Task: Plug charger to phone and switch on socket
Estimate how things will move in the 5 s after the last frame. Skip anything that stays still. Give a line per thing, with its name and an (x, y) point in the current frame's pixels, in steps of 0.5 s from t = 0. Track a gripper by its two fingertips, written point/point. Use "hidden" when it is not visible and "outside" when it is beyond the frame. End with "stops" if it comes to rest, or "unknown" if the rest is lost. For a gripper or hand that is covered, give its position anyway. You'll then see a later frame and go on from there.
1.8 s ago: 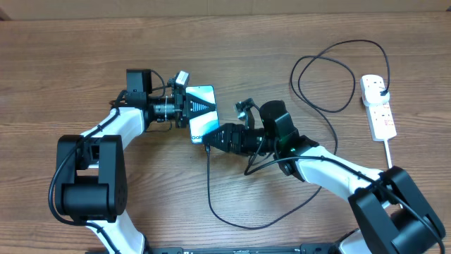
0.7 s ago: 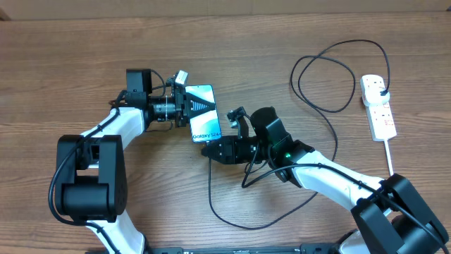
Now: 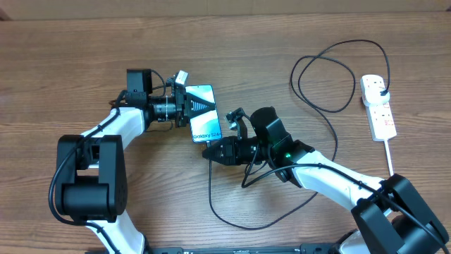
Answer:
blue-screen smartphone: (204, 114) (202, 112) (201, 112) (202, 112) (205, 111) (212, 112) (215, 114) (215, 114) (215, 116) (221, 121) (228, 120)
robot's left gripper: (214, 107)/(214, 107) (213, 106)/(213, 106) (212, 105)/(212, 105) (212, 106)/(212, 106) (216, 103)/(216, 103) (226, 107)/(226, 107) (229, 109)/(229, 108) (229, 108)/(229, 108) (230, 112)/(229, 102) (229, 110)/(230, 103) (227, 107)/(229, 104)
robot's right gripper: (205, 153)/(207, 153) (204, 151)/(204, 151) (205, 149)/(205, 149) (208, 138)/(221, 144) (223, 126)/(230, 132) (218, 130)/(223, 131) (217, 132)/(219, 132) (217, 132)/(218, 132) (217, 135)/(217, 135) (223, 140)/(223, 140) (233, 139)/(233, 139)

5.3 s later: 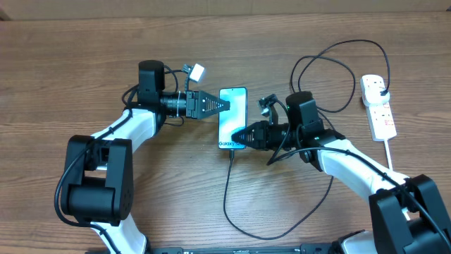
blue-screen smartphone: (233, 118) (251, 118) (251, 126) (237, 133) (225, 139) (222, 139) (220, 140) stops
robot's right gripper: (237, 137)/(237, 137) (253, 133)/(253, 133) (252, 145)/(252, 145) (238, 149)/(239, 149) (226, 156)/(228, 156) (225, 157)/(226, 157) (222, 156)/(225, 156) (224, 153)/(228, 153) stops

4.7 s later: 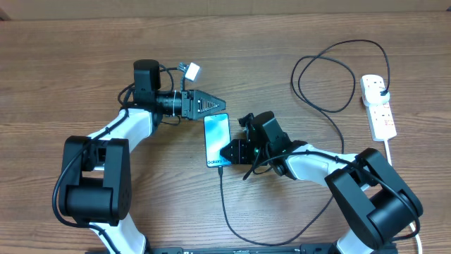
robot's right gripper: (224, 153)/(231, 153) (223, 153)/(231, 153) (223, 153)/(231, 153) (224, 153)/(232, 154) (232, 147)/(242, 149) (240, 137)/(258, 142) (235, 133)/(262, 141) (235, 133)/(262, 141) (236, 134)/(263, 143) (246, 137)/(274, 146) (251, 146)/(279, 157)

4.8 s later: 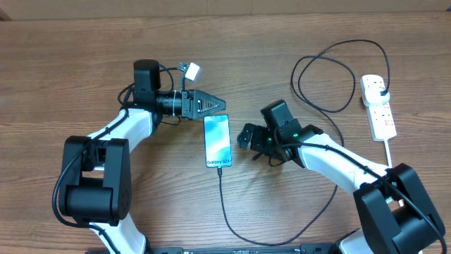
robot's right gripper: (241, 139)/(269, 148) (264, 129)/(296, 141) (341, 93)/(370, 118) (378, 101)/(402, 131) (385, 108)/(403, 137) (381, 112)/(398, 139) (394, 112)/(406, 142) (391, 108)/(403, 137) stops

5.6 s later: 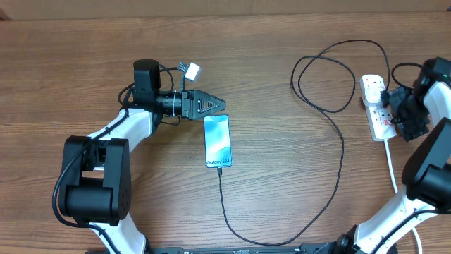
robot's left gripper: (224, 103)/(225, 105) (221, 99)/(226, 100) (182, 82)/(206, 77) (168, 81)/(194, 74) (168, 81)/(194, 73) (168, 81)/(194, 73) (168, 81)/(194, 73) (168, 85)/(194, 78) (174, 92)/(201, 85) (213, 95)/(242, 95) (257, 100)/(287, 110)
robot's right gripper: (384, 107)/(401, 134) (379, 109)/(397, 135) (369, 113)/(392, 136) (367, 107)/(392, 131) (370, 107)/(397, 129) (372, 102)/(399, 124) stops

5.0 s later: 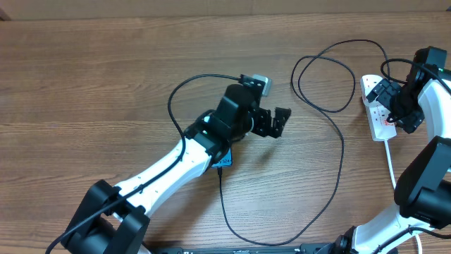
robot's left gripper: (259, 101)/(289, 111) (263, 103)/(293, 114) (245, 124)/(276, 133) (220, 150)/(252, 157) (220, 155)/(250, 161) (215, 156)/(246, 161) (214, 154)/(245, 159) (202, 157)/(234, 162) (170, 163)/(198, 158) (151, 160)/(178, 152) (127, 159)/(159, 151)

